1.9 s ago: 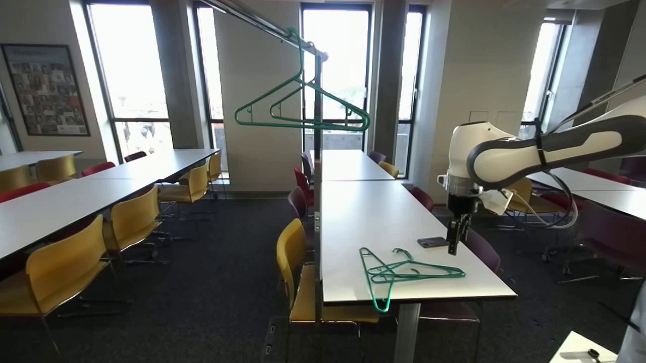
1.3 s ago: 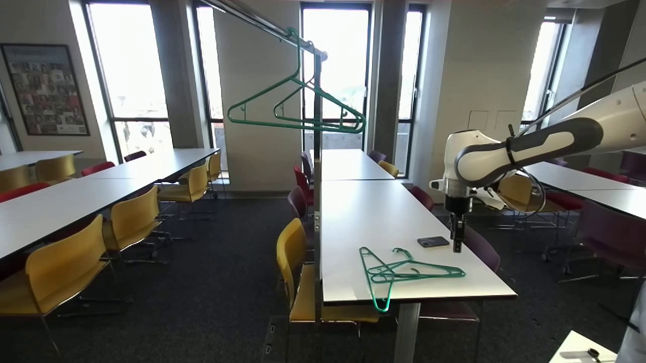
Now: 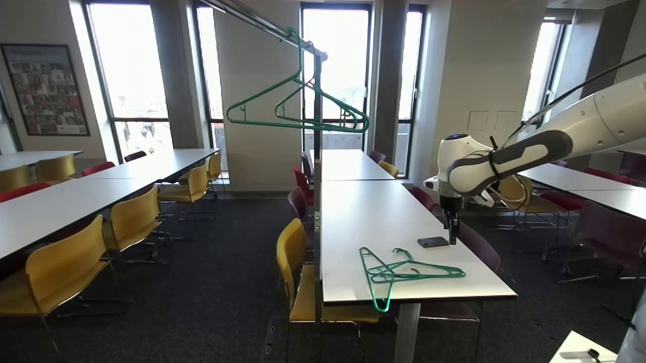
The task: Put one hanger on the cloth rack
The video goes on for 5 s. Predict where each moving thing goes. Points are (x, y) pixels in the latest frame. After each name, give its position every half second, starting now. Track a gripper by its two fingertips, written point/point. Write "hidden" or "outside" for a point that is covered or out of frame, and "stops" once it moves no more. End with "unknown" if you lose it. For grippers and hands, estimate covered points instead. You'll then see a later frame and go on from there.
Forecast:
gripper: (447, 229)/(452, 244) (441, 234)/(451, 247) (440, 232)/(449, 245) (438, 238)/(448, 251) (427, 252)/(436, 266) (422, 257)/(428, 270) (418, 256)/(424, 269) (415, 260)/(422, 272) (414, 259)/(421, 271) (413, 265)/(419, 278) (413, 269)/(419, 282)

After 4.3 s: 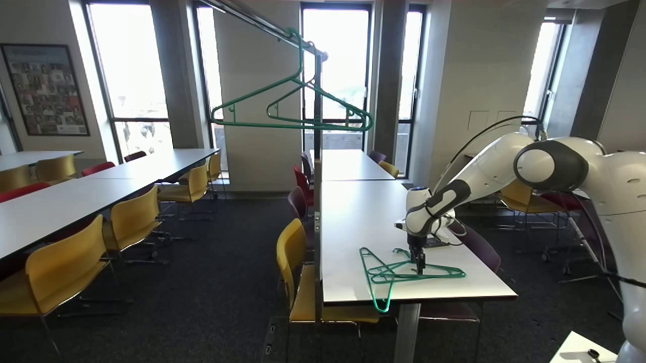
green plastic hanger: (414, 267) (414, 267) (414, 267) (416, 270) (416, 267) (415, 261) (416, 259) (420, 258) (426, 253) (426, 246) (426, 235)
gripper: (413, 262)/(420, 274) (413, 268)/(419, 281) (413, 272)/(418, 282) (415, 278)/(416, 279) (415, 277)/(416, 279) (413, 268)/(414, 269) (414, 268)/(415, 269) (420, 270)/(420, 272) (422, 263)/(422, 265) (419, 255)/(419, 257) (417, 247)/(417, 249)

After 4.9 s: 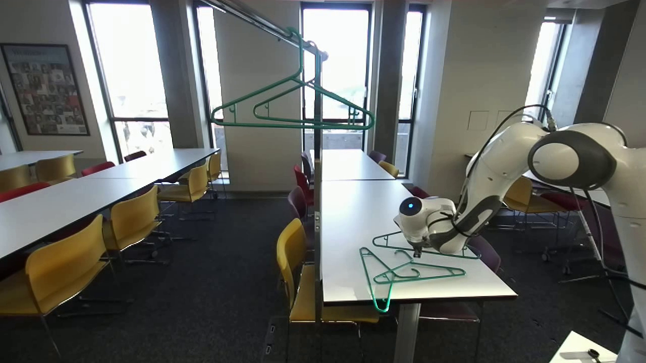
green plastic hanger: (426, 240) (427, 221) (427, 202) (428, 183) (426, 165) (425, 146) (422, 116) (412, 69) (398, 69) (388, 85) (403, 78)
gripper: (418, 250)/(418, 253) (414, 234)/(414, 237) (419, 216)/(419, 219) (425, 199)/(425, 201) (425, 199)/(426, 201) (423, 189)/(424, 192) (413, 134)/(413, 137) (398, 85)/(398, 88) (384, 92)/(384, 96) (380, 112)/(382, 115) (394, 103)/(395, 106)

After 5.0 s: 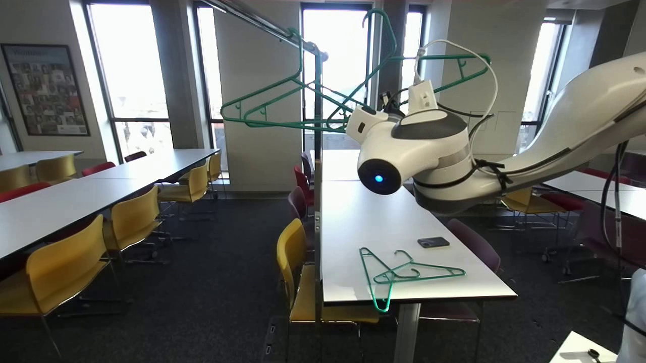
green plastic hanger: (403, 78) (392, 79) (381, 81) (371, 80) (362, 76) (356, 74) (350, 72) (340, 73) (329, 85) (318, 101) (313, 103)
green plastic hanger: (294, 103) (290, 102) (286, 102) (284, 102) (286, 103) (287, 103) (285, 102) (283, 101) (278, 99) (272, 97) (264, 93)
gripper: (394, 103)/(395, 106) (386, 92)/(387, 95) (373, 99)/(374, 102) (366, 106)/(367, 109) (360, 99)/(362, 102) (353, 102)/(355, 104) (350, 97)/(351, 100) (340, 100)/(342, 103) (339, 104)/(344, 110) (334, 102)/(349, 121) (324, 110)/(340, 134)

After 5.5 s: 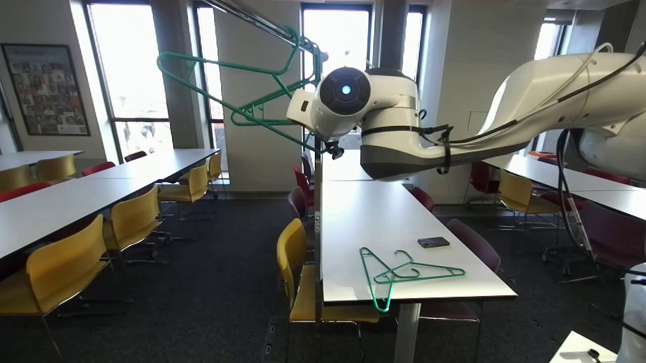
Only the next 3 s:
green plastic hanger: (255, 88) (255, 94) (259, 99) (275, 104) (275, 104) (282, 103) (284, 103)
gripper: (316, 120)/(330, 149) (333, 109)/(338, 143) (354, 115)/(345, 147) (377, 140)/(361, 167) (384, 188)/(370, 207) (380, 241)/(369, 259) (399, 261)/(396, 280)

